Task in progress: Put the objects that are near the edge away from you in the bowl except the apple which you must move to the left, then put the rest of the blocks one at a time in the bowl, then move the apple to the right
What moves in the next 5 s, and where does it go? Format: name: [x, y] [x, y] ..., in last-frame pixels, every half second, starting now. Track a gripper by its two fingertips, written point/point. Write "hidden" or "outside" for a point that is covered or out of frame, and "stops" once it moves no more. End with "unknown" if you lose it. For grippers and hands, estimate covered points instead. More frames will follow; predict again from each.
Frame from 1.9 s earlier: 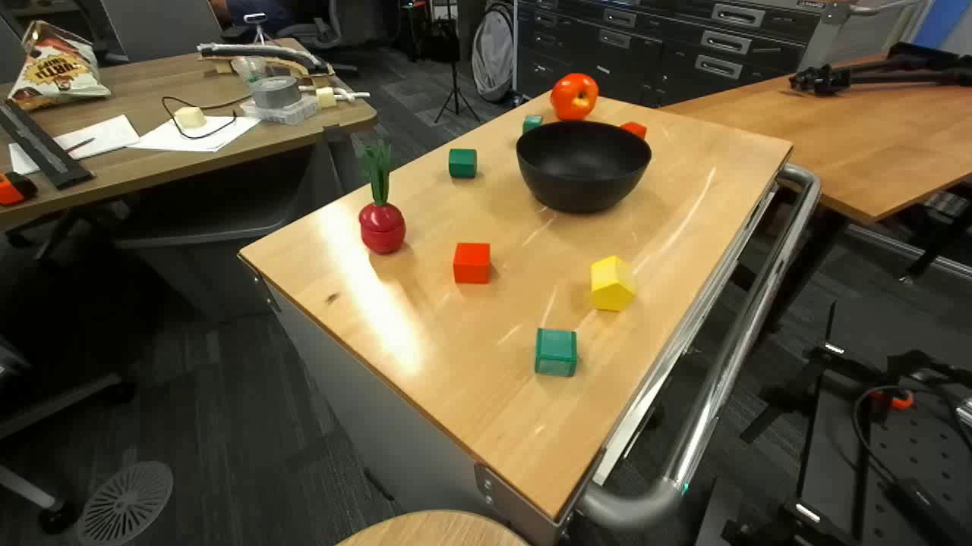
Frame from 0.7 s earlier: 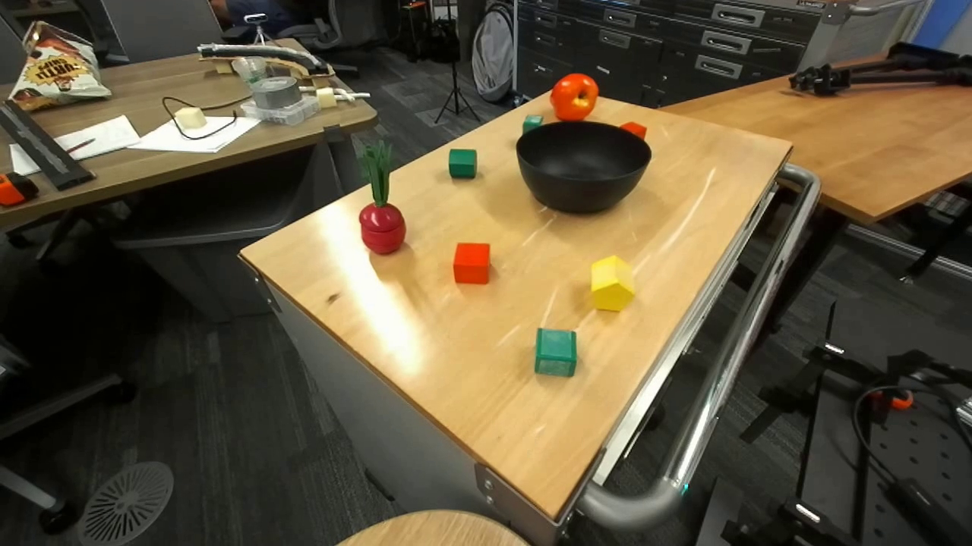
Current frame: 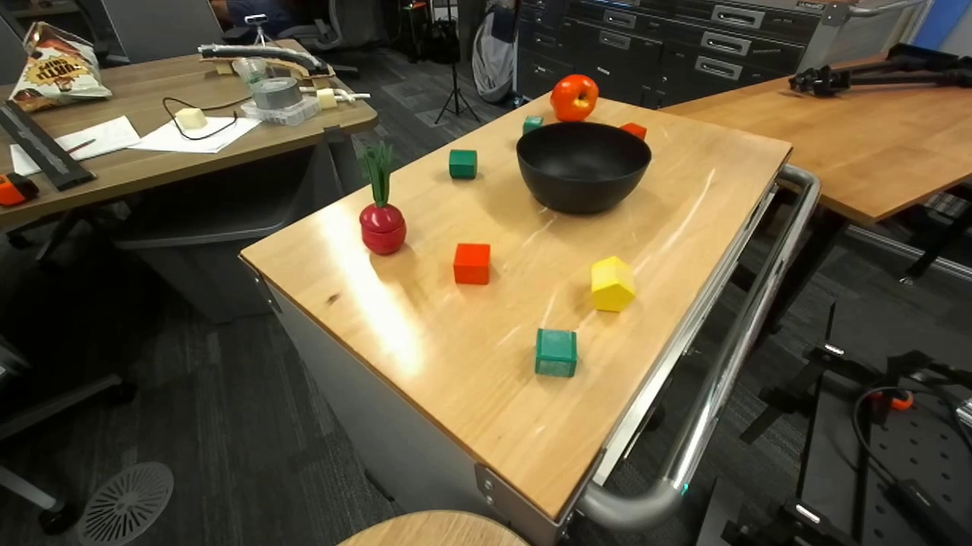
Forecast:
red toy radish with green leaves: [381, 209] [381, 209] [381, 209] [382, 207] [386, 178] [391, 135] [483, 28] [556, 79] [569, 132] [562, 151] [563, 153]
gripper: [549, 27]/[504, 40] [511, 72]/[470, 88] [440, 132]/[397, 156] [406, 157]/[366, 179] [390, 175]/[376, 183] [384, 126]/[382, 126] outside [557, 49]/[555, 49] [566, 113]/[564, 114] [545, 116]/[536, 120] [524, 56]/[496, 75]

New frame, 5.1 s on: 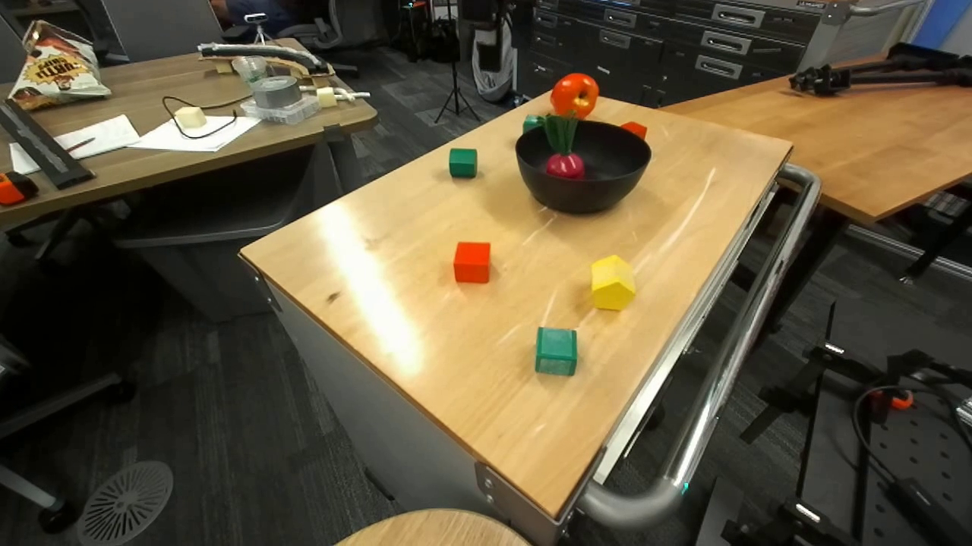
green hexagonal block: [463, 164] [463, 164] [463, 164] [464, 164] [465, 164] [480, 155] [481, 153] [481, 153] [481, 153] [483, 150] [512, 99]
gripper: [518, 51]/[491, 72] [503, 45]/[478, 67] [476, 83]/[459, 118] [463, 123]/[449, 159] [460, 141]/[450, 172] [468, 148]/[463, 158] [456, 124]/[446, 137] [482, 101]/[448, 124] [503, 142]/[466, 162] [498, 158]/[476, 170] [491, 154]/[475, 163]

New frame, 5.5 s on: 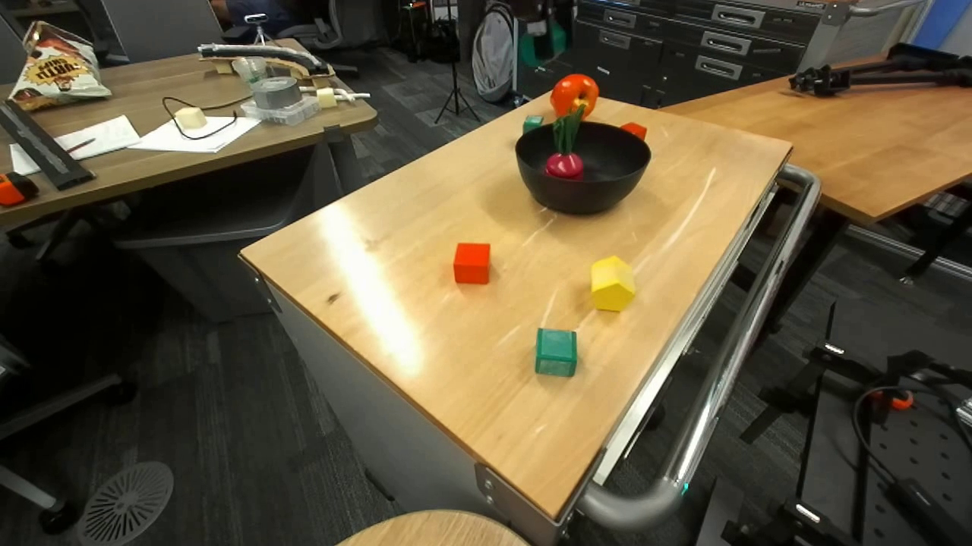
green hexagonal block: [542, 44] [571, 104] [599, 164] [603, 176] stops
teal block: [533, 127] [533, 127] [533, 127] [533, 127] [533, 127] [533, 127] [533, 127] [533, 127] [534, 117] [544, 83] [582, 89]
gripper: [565, 50]/[547, 60] [608, 113]/[590, 119] [608, 140]/[588, 149] [567, 49]/[530, 65] [536, 54]/[498, 71] [545, 75]/[509, 94] [561, 114]/[526, 131] [556, 128]/[520, 140] [545, 135]/[527, 140] [541, 70]/[523, 74] [581, 21]/[568, 24]

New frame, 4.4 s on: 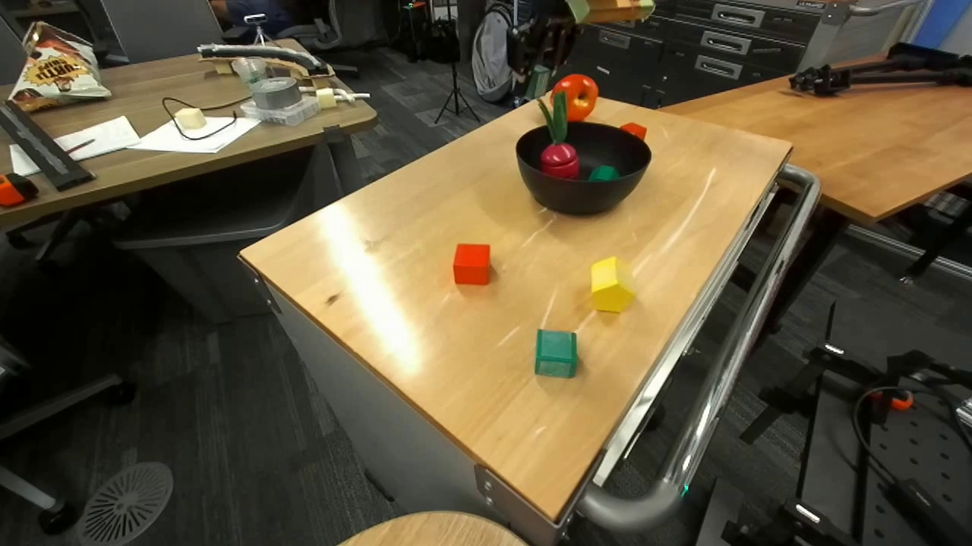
teal block: [536, 82] [575, 88] [613, 93] [611, 110] [602, 137] [592, 160] [586, 167] stops
gripper: [539, 93]/[520, 97] [568, 17]/[553, 21] [621, 83]/[610, 87] [605, 126]/[593, 130] [600, 146]/[588, 153] [598, 106]/[574, 116] [597, 23]/[564, 34] [607, 33]/[578, 56] [642, 20]/[606, 48] [636, 32]/[597, 56] [634, 46]/[585, 59]

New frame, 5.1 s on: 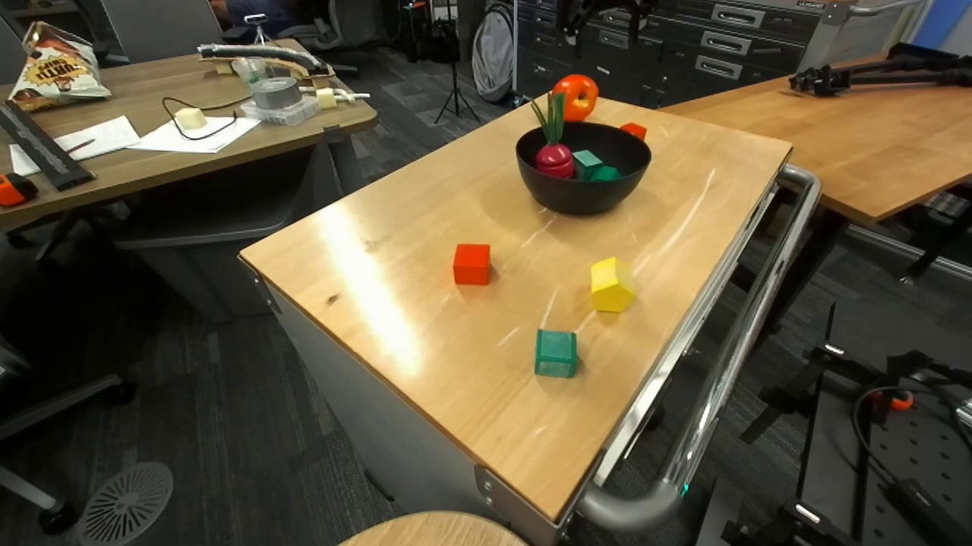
red apple: [574, 97] [574, 97] [573, 97] [565, 92] [543, 62] [466, 28] [422, 69] [405, 129] [387, 188] [377, 221] [374, 222]
gripper: [630, 48]/[579, 60] [619, 57]/[570, 68] [595, 86]/[553, 96] [590, 95]/[554, 105] [568, 54]/[534, 70] [479, 4]/[446, 30] [451, 61]/[434, 91] [434, 125]/[426, 162] [407, 185]/[396, 229] [389, 199]/[373, 250] [379, 144]/[356, 196]

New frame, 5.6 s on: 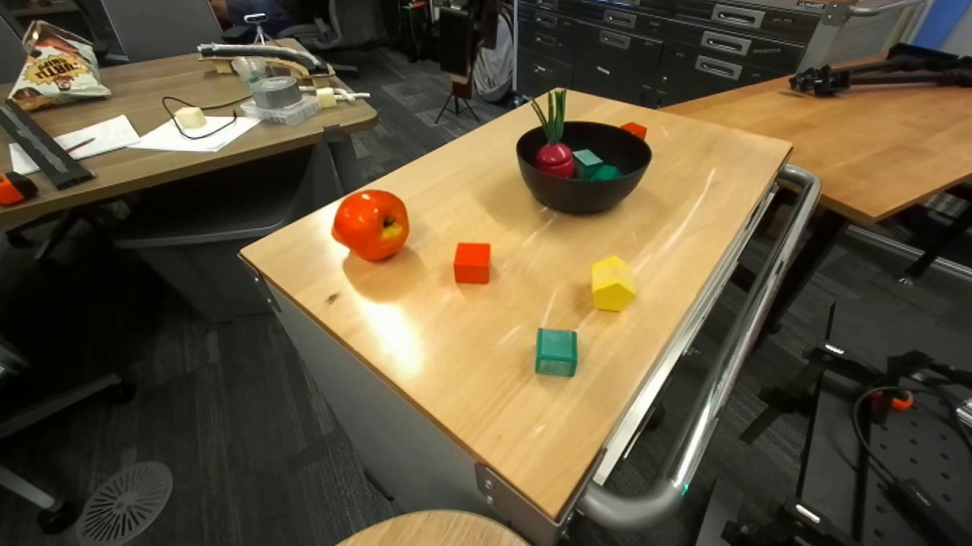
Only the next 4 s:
red cube block: [472, 262] [472, 262] [472, 262] [472, 262] [472, 262] [471, 264] [478, 232] [504, 153] [589, 120]
gripper: [484, 50]/[462, 97] [487, 105]/[473, 147] [479, 165]/[476, 207] [487, 194]/[488, 239] [491, 228]/[495, 275] [478, 262]/[477, 302] [468, 262]/[465, 286] [504, 145]/[502, 170] [589, 119]/[585, 141]

